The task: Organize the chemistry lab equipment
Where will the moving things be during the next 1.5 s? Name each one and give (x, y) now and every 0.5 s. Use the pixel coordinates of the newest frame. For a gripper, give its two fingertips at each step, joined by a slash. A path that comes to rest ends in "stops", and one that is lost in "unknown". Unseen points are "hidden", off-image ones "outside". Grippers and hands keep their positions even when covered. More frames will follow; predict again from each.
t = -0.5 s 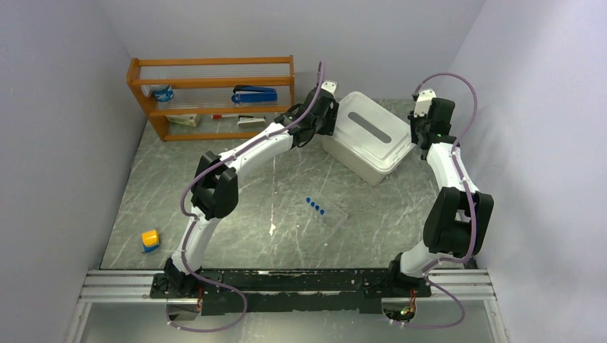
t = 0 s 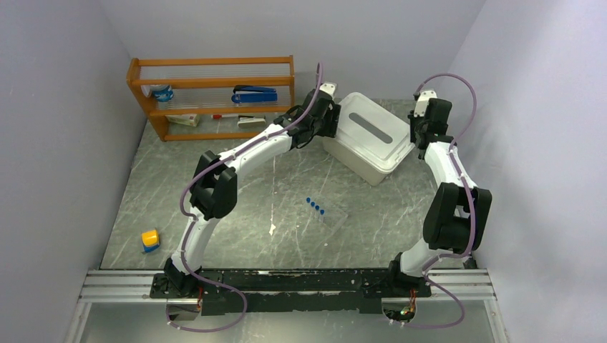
robot's left gripper: (322, 125)/(338, 129) (320, 123)/(339, 128) (297, 109)/(324, 116) (232, 156)/(262, 163)
robot's right gripper: (416, 133)/(420, 133) (417, 132)/(424, 132) (370, 125)/(383, 127) (368, 155)/(396, 166)

